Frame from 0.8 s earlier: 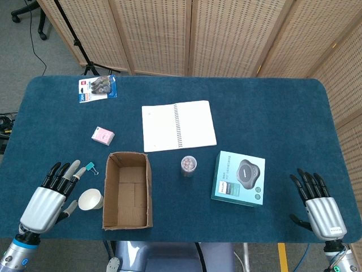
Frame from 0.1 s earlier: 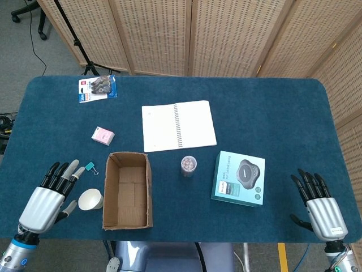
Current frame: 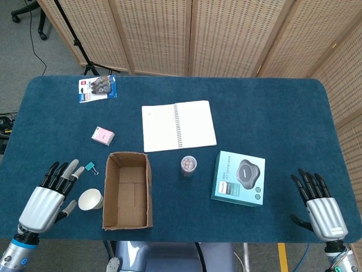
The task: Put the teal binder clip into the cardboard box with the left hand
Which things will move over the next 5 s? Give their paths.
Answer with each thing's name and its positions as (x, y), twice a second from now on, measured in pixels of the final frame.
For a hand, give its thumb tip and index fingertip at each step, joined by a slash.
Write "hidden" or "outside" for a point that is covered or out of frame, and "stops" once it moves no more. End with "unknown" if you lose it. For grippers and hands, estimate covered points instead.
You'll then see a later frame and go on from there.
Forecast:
teal binder clip: (92, 168) (92, 168) (92, 168) (92, 168) (92, 168) (92, 168) (92, 168) (92, 168) (91, 169) (90, 169) (87, 162)
left robot hand: (75, 201)/(83, 167) (74, 198)/(84, 164) (70, 185)/(83, 154) (73, 175)/(83, 153) (75, 172)/(84, 153) (81, 170)/(90, 155) (84, 169)/(93, 156) (87, 169)/(94, 158) (89, 170)/(95, 160) (88, 169)/(93, 161) (83, 164)/(88, 154)

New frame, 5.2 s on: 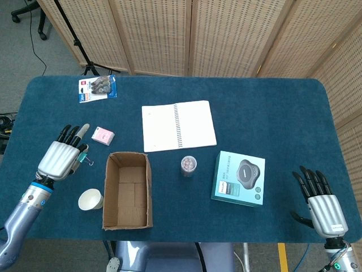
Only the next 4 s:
teal binder clip: (84, 159) (97, 159) (136, 173) (141, 180) (135, 182) stops
left robot hand: (80, 160)/(85, 151) (92, 162)/(98, 151) (131, 176)/(137, 164) (136, 182)/(143, 171) (128, 183)/(137, 169) (122, 185)/(137, 158) (108, 188)/(119, 152) (71, 201)/(73, 159) (67, 211)/(72, 169)

